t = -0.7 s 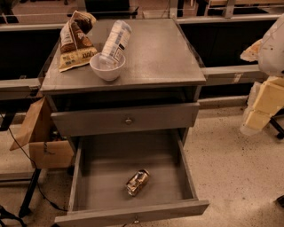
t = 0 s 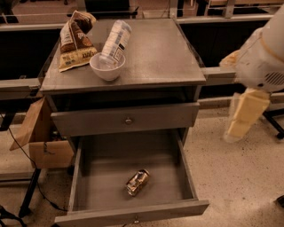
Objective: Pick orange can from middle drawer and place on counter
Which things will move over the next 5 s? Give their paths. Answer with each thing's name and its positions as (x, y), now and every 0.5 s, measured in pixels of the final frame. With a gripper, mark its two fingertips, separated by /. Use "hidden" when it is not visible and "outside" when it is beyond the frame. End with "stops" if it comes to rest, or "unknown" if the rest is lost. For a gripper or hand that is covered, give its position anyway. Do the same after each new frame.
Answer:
robot gripper with yellow fingers: (220, 65)/(229, 140) (177, 87)/(198, 153) (134, 109)/(167, 166) (105, 126)/(147, 175) (111, 137)/(152, 180) (116, 153)/(154, 187) (117, 162)/(153, 191) (116, 167)/(151, 193) (118, 171)/(148, 195) (123, 175)/(145, 194) (127, 173)/(143, 188)

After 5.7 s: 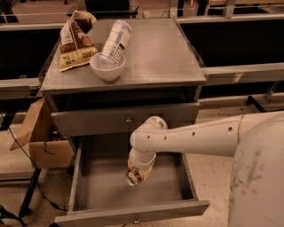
orange can: (138, 172) (149, 159) (161, 140) (167, 106) (172, 73) (172, 69) (173, 67) (163, 57) (158, 53) (157, 53) (156, 52)
robot gripper with yellow fingers: (129, 165)/(145, 180) (138, 148)/(156, 167) (148, 126)/(168, 149) (154, 95)/(173, 115) (162, 65)/(176, 83) (162, 60)/(176, 79) (164, 57)/(176, 76) (157, 48)/(164, 67) (154, 46)/(158, 63) (153, 46)/(157, 63) (153, 46)/(155, 62)

